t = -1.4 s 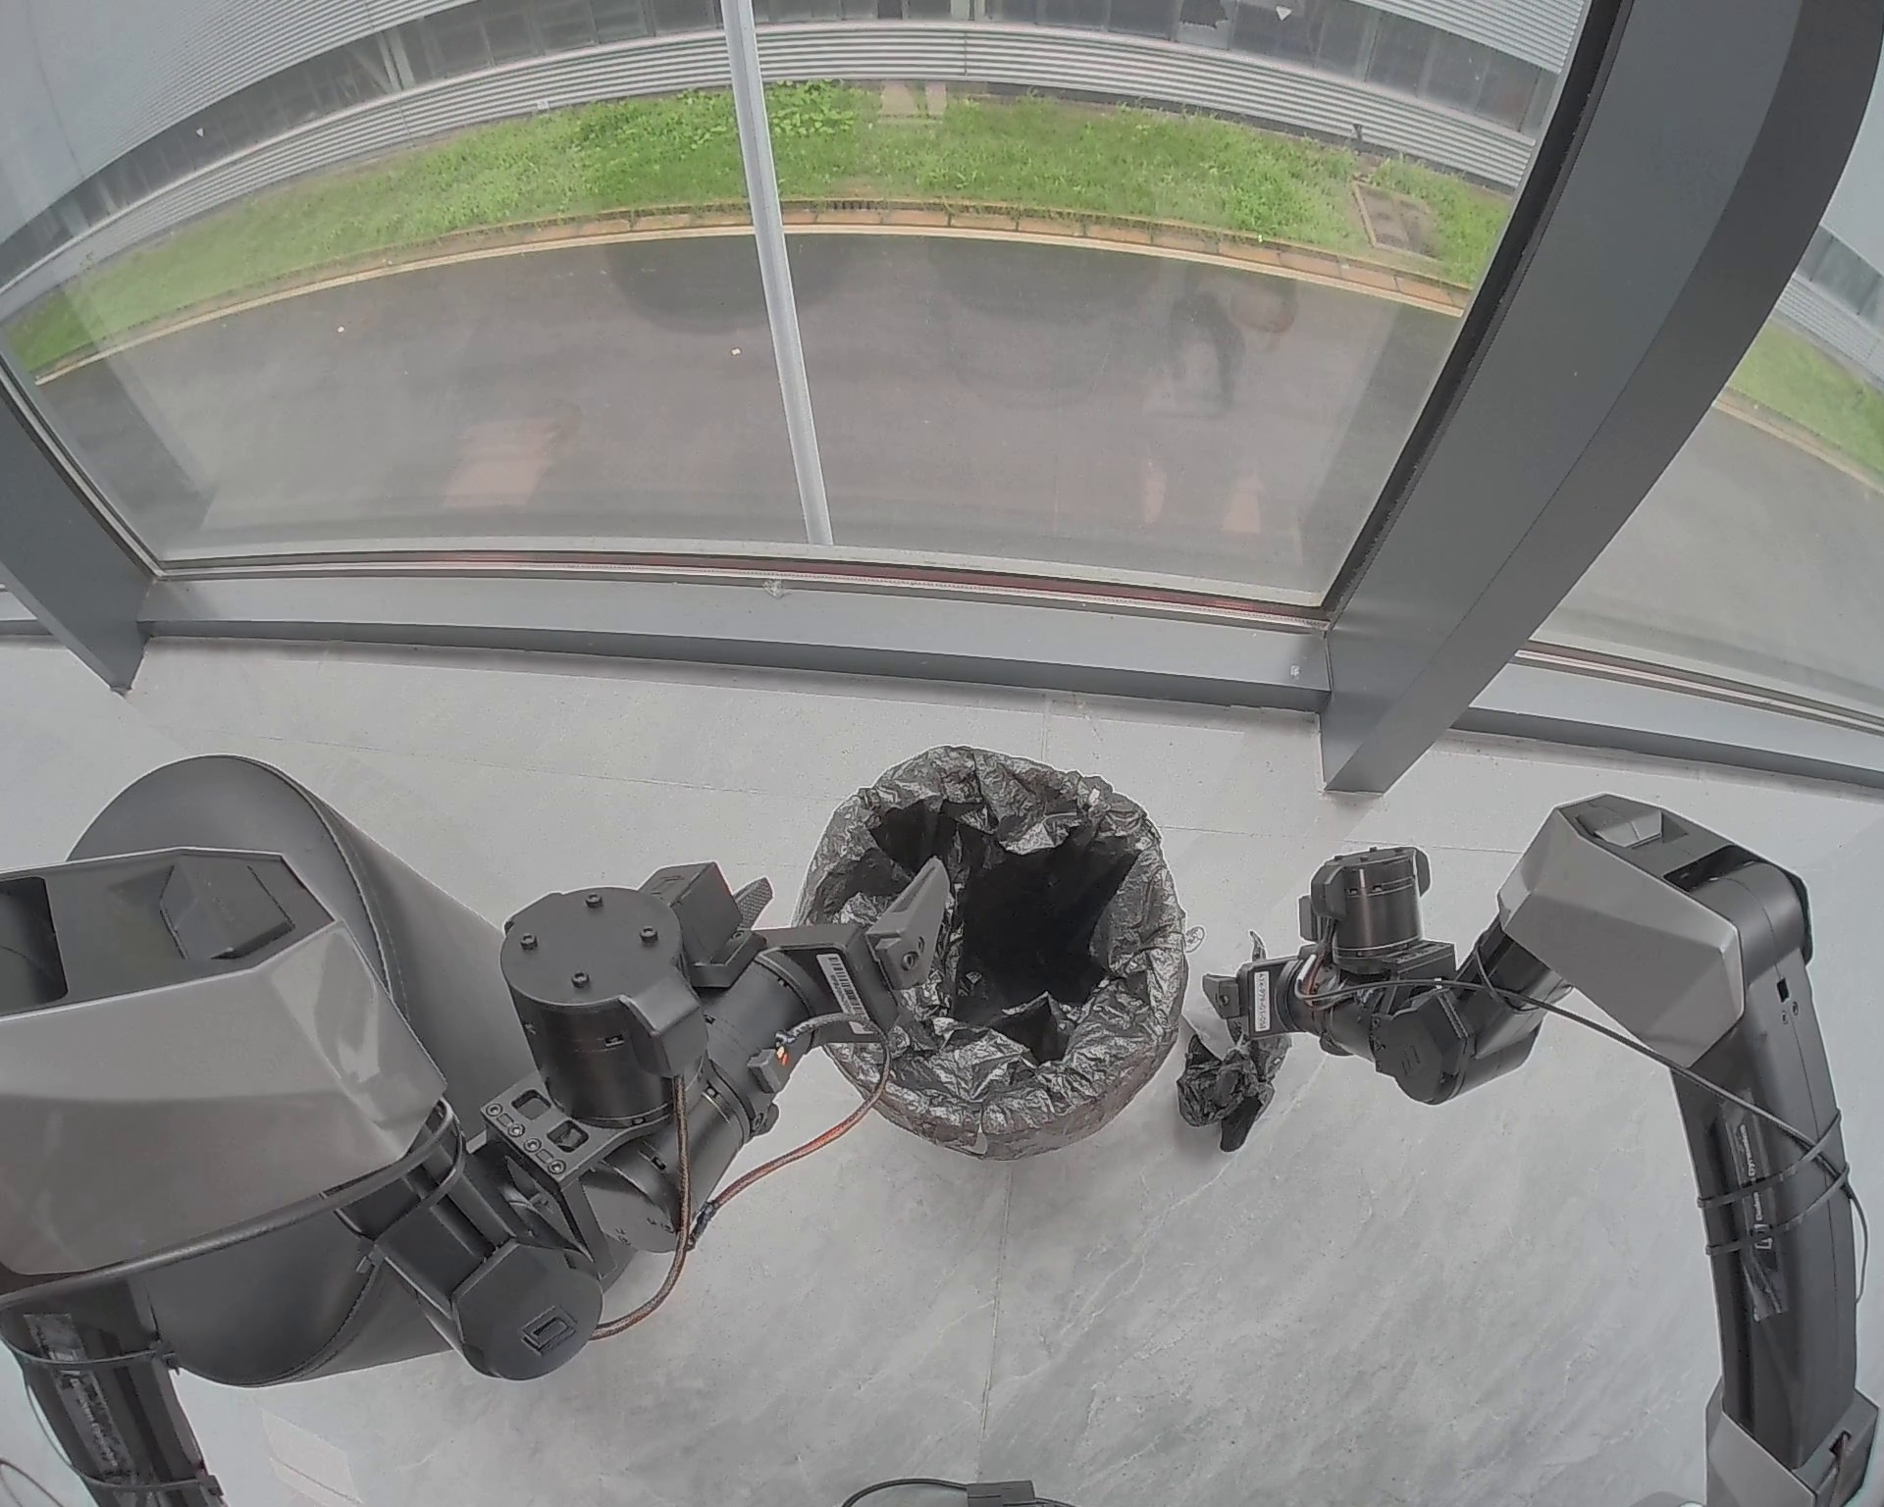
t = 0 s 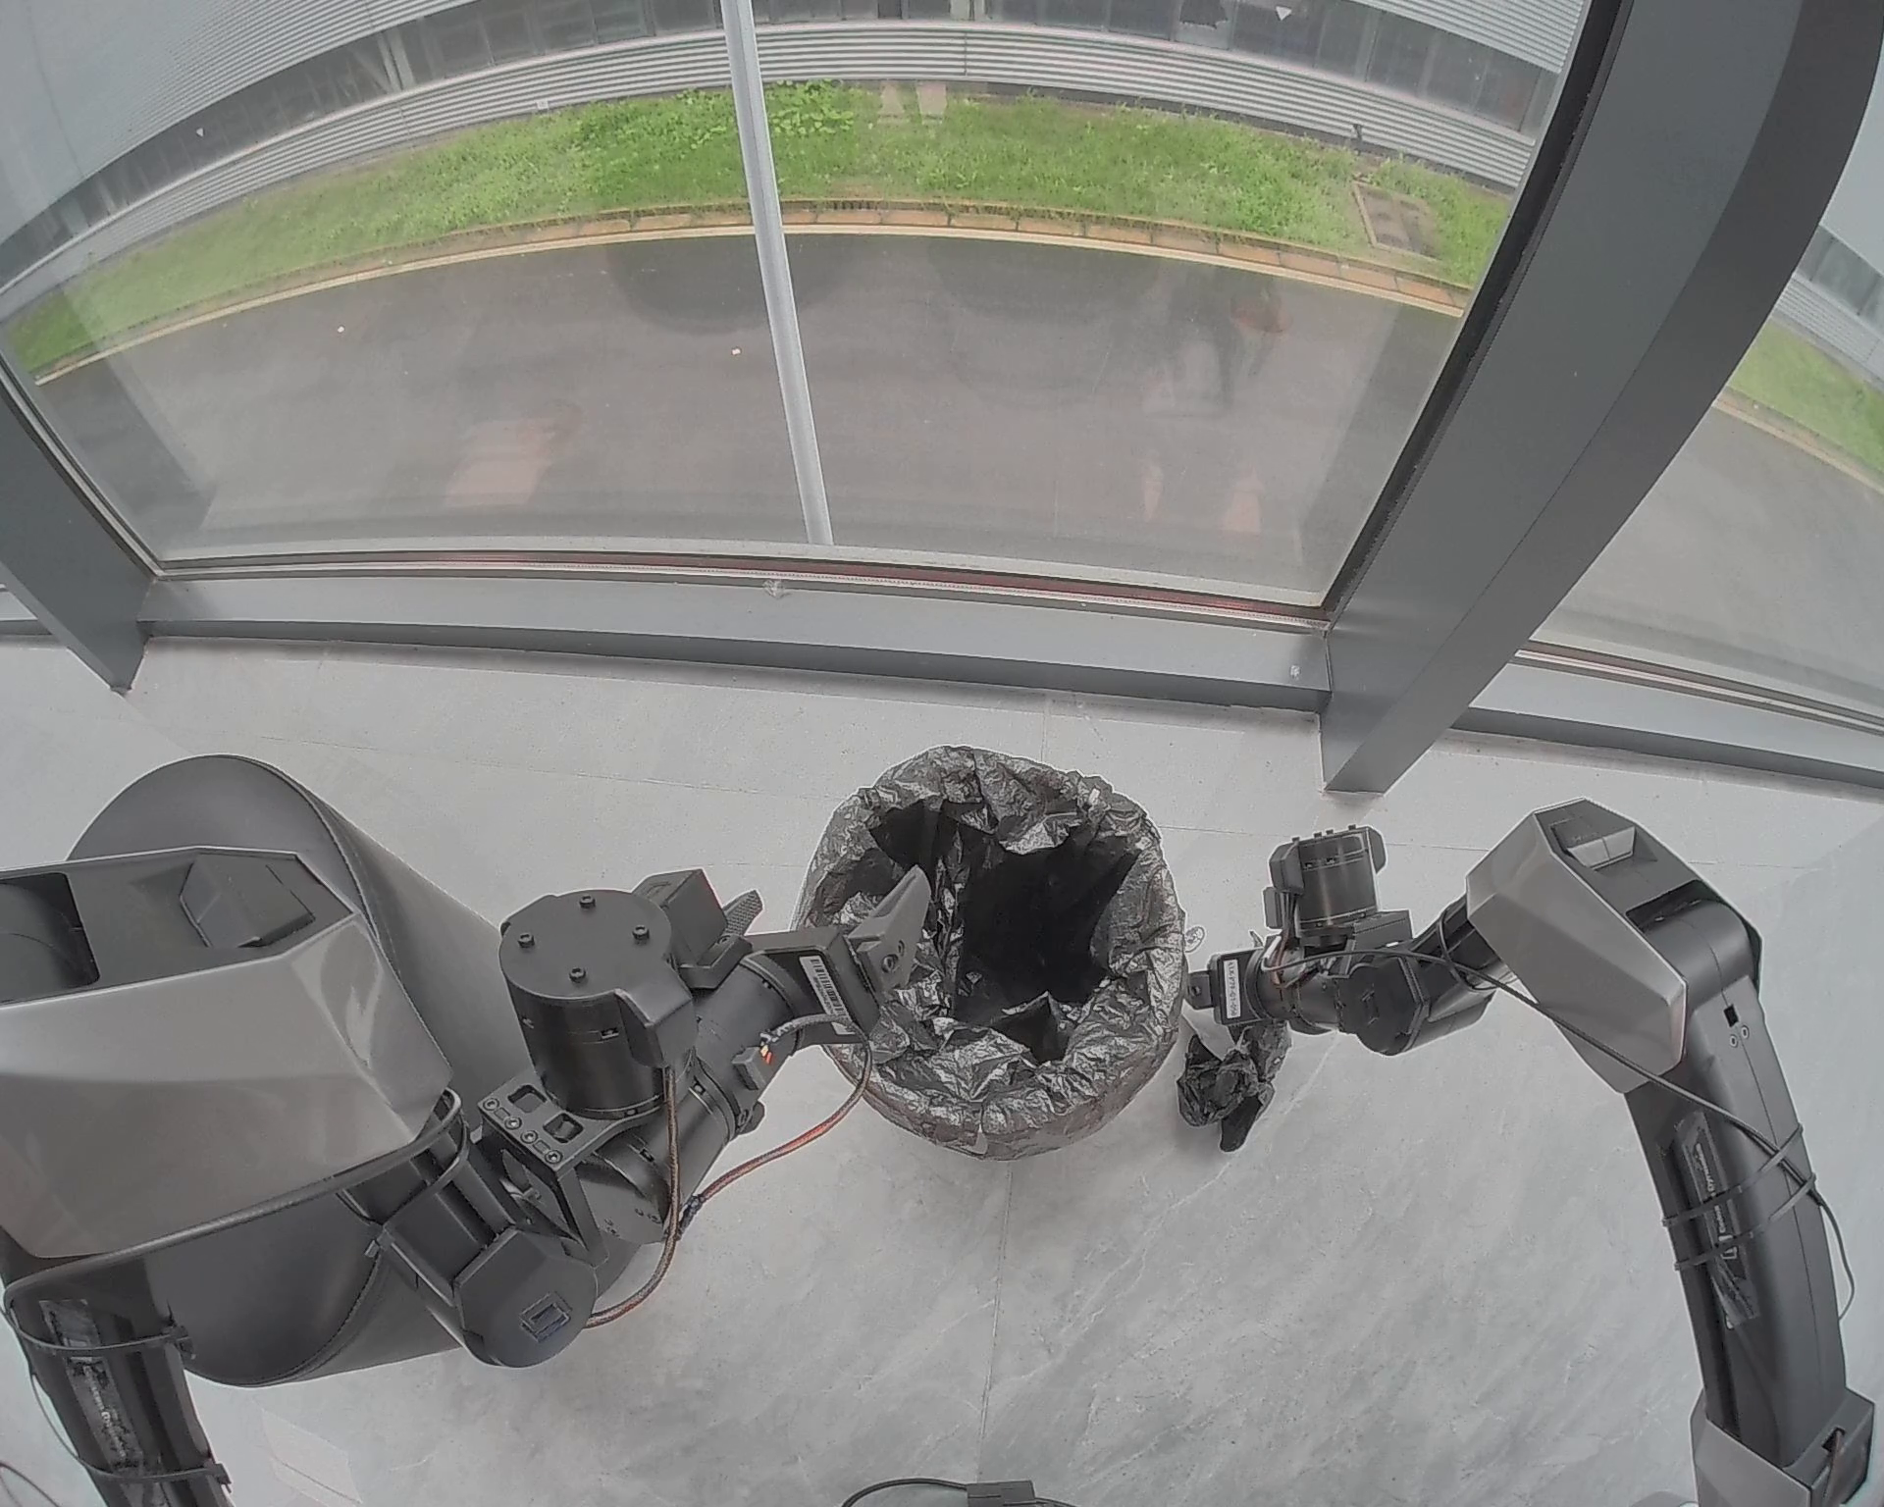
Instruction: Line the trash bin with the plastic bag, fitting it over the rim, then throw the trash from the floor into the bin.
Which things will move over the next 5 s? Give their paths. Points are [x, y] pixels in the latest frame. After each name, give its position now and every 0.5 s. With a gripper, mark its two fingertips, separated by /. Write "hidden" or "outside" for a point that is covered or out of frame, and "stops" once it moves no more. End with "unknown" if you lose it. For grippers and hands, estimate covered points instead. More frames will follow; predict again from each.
white plastic packet: [1230, 998] [1232, 994] [1233, 989] [1241, 962] [1257, 831] [1168, 684] [988, 726] [952, 850] [975, 921] [983, 939] [975, 938]
crumpled black plastic: [1228, 1083] [1231, 1080] [1234, 1077] [1246, 1053] [1272, 940] [1183, 839] [1010, 915] [982, 1028] [1000, 1057] stops
robot's right gripper: [1185, 983]/[1290, 967] [1182, 979]/[1285, 964] [1214, 977]/[1253, 972] [1236, 948]/[1244, 947] [1302, 797]/[1310, 797] [1166, 648]/[1177, 648] [1004, 740]/[1015, 739] [980, 865]/[991, 863] [1005, 939]/[1015, 937] [1016, 942]/[1026, 940] [953, 958]/[1081, 927]

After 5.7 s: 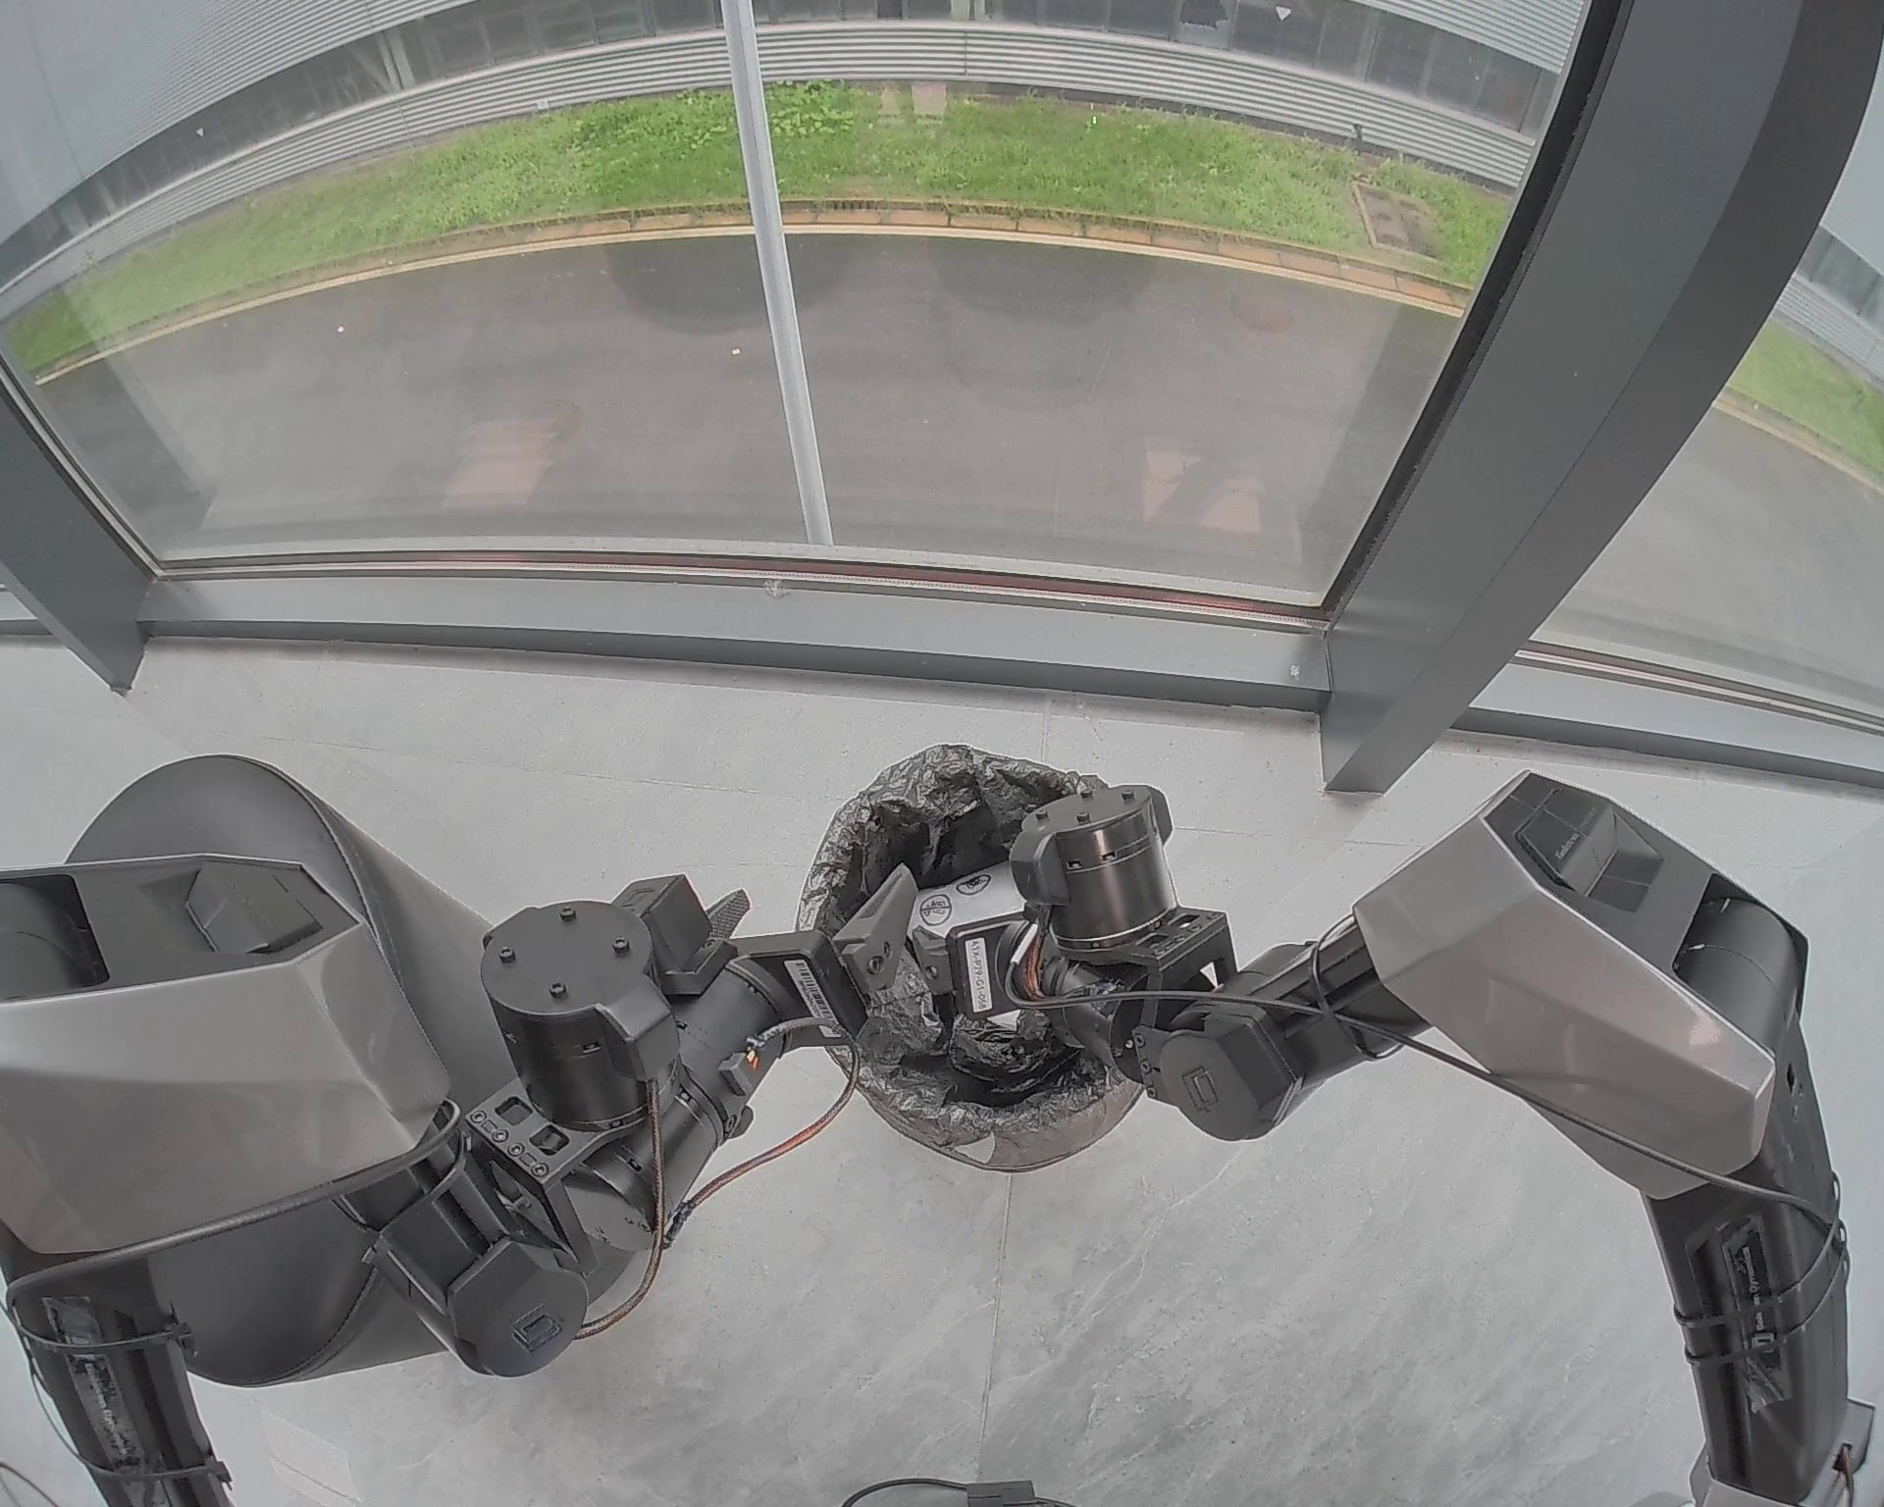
robot's left gripper: [752, 905]/[905, 885] [753, 907]/[906, 888] [754, 911]/[906, 892] [755, 914]/[908, 896] [753, 907]/[907, 890] [751, 886]/[910, 873] [626, 842]/[793, 865] [337, 996]/[486, 1056] [62, 1076]/[159, 1127] outside/[58, 1211] outside/[89, 1249]
robot's right gripper: [927, 934]/[1066, 903] [879, 960]/[1015, 926] [892, 954]/[1020, 922] [914, 937]/[1044, 908] [909, 869]/[1059, 835] [1073, 774]/[1251, 740] [1538, 656]/[1688, 656] [1798, 775]/outside outside outside outside

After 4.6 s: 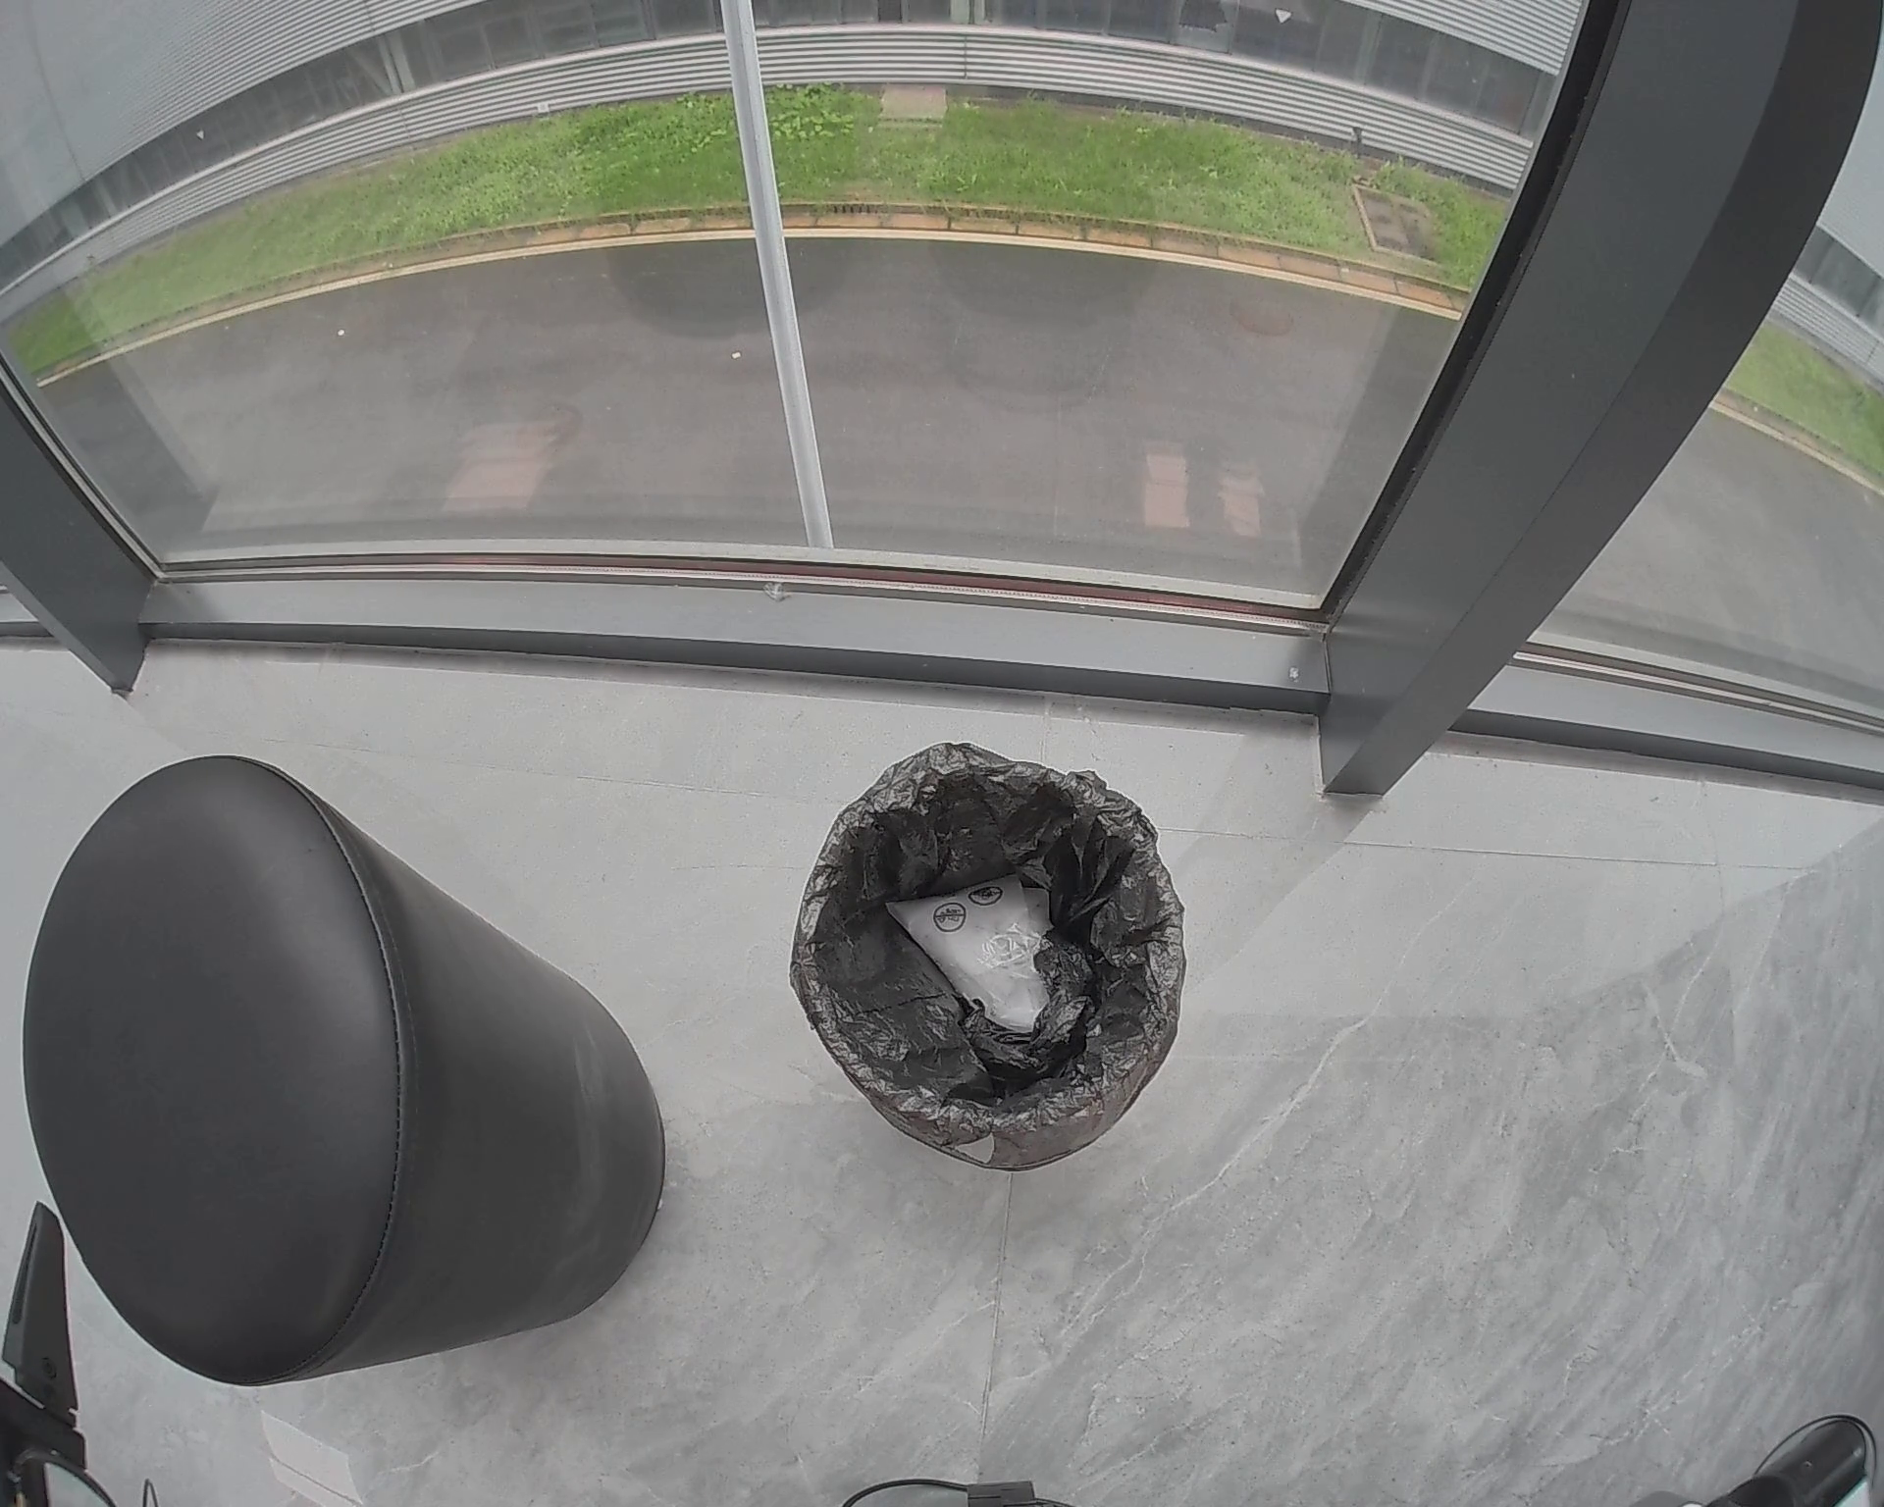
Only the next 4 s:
robot's left gripper: outside/[52, 1213] outside/[102, 1255] [74, 1263]/[199, 1331] [46, 1258]/[176, 1312] [66, 1269]/[189, 1323] [89, 1284]/[222, 1350] stops
robot's right gripper: outside outside outside outside [1833, 1223]/outside [1815, 1228]/[1878, 1156] [1774, 1292]/[1864, 1198] [1772, 1269]/[1875, 1190] unknown

